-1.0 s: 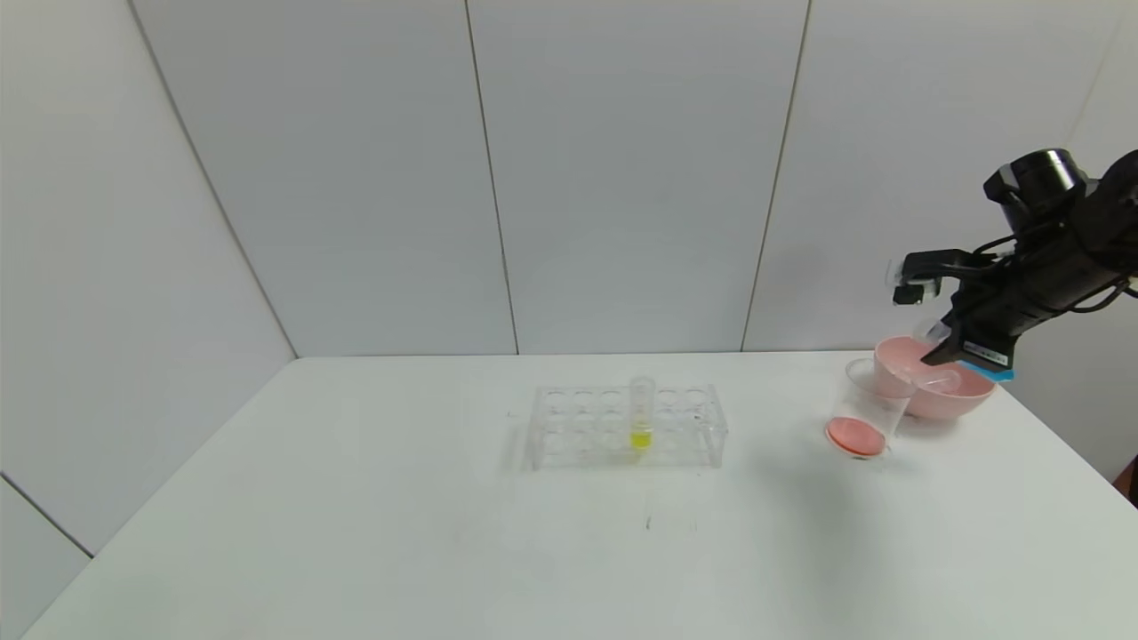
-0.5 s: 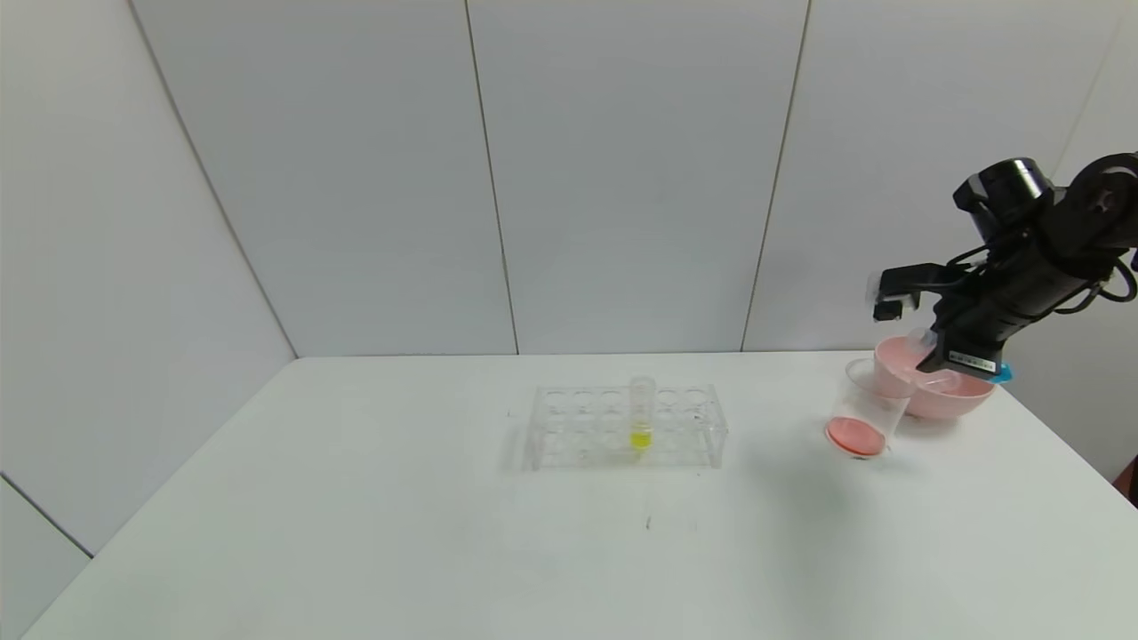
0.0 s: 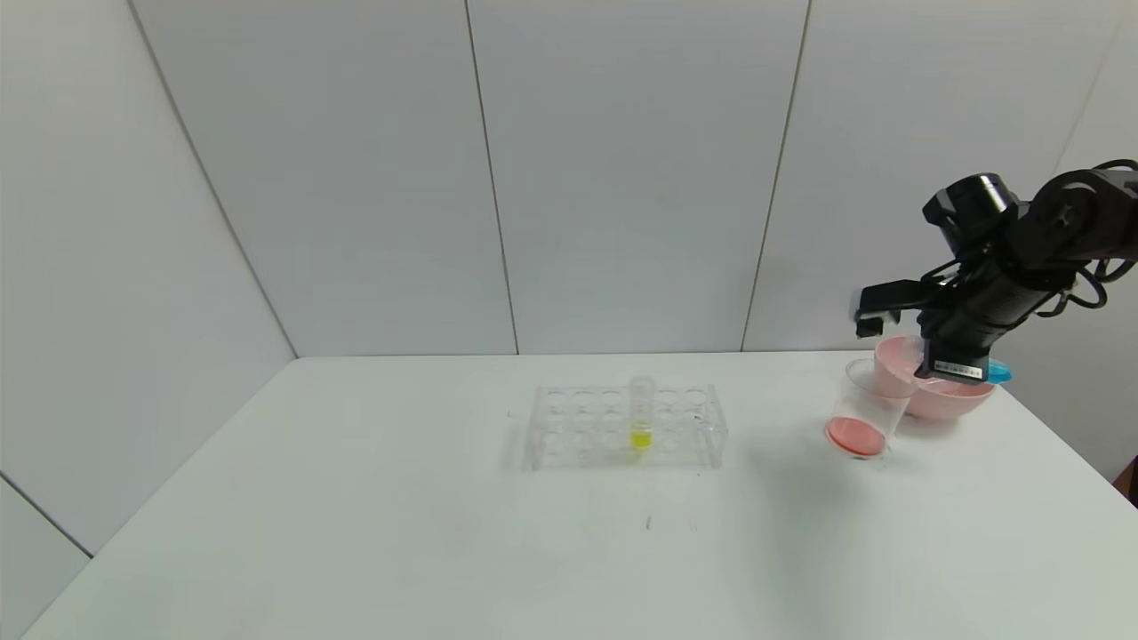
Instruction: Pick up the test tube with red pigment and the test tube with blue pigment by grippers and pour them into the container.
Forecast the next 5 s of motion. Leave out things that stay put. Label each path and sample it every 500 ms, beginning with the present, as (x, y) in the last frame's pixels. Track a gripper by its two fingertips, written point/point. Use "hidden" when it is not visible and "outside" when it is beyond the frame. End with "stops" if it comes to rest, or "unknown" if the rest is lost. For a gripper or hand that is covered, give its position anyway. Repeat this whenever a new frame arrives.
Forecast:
clear test tube for blue pigment: (957, 359) (955, 361) (962, 359) (971, 355) (979, 343) (987, 327) (983, 324) (962, 325) (921, 311) (907, 283) (905, 311)
robot's right gripper: (922, 371)/(924, 352) (925, 373)/(926, 353) (931, 371)/(931, 350) (940, 365)/(938, 344) (950, 354)/(946, 332) (963, 340)/(956, 318) (959, 340)/(952, 317) (934, 339)/(931, 316) (884, 304)/(894, 289) (876, 259)/(894, 252) (889, 282)/(908, 279)

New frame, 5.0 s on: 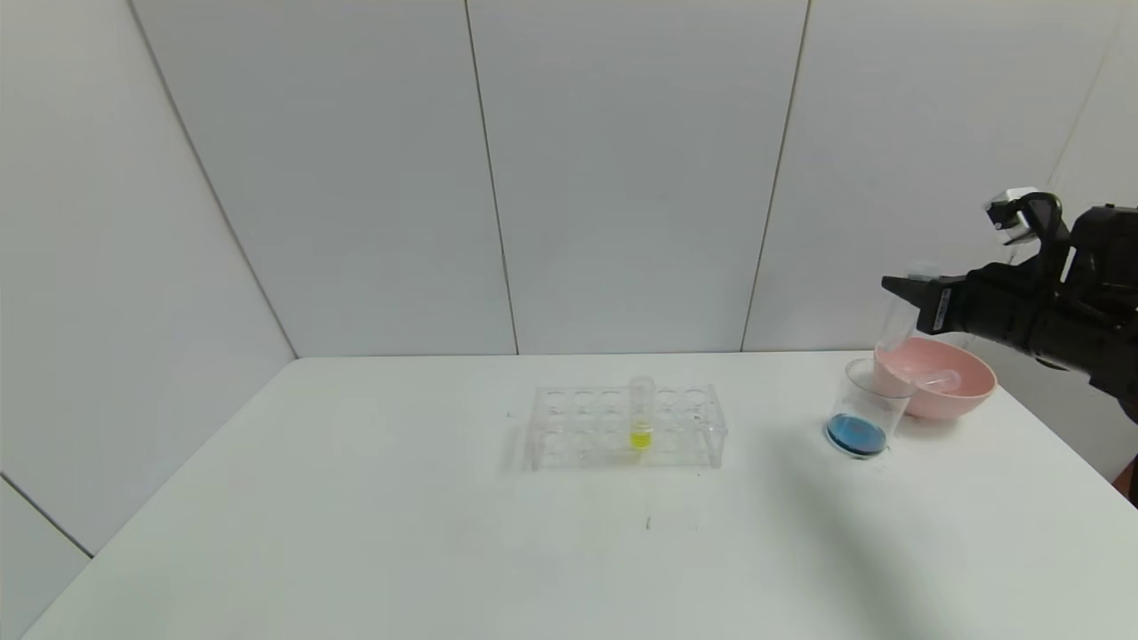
clear test tube for blue pigment: (905, 311) (927, 325) (965, 320) (948, 354) (926, 375) stops
robot's right gripper: (889, 282)/(908, 279) (914, 295)/(933, 293) (955, 294)/(974, 294) (947, 308)/(972, 309) (923, 301)/(972, 301) (826, 287)/(885, 284) (814, 279)/(883, 273) (930, 231)/(1020, 226) outside outside outside

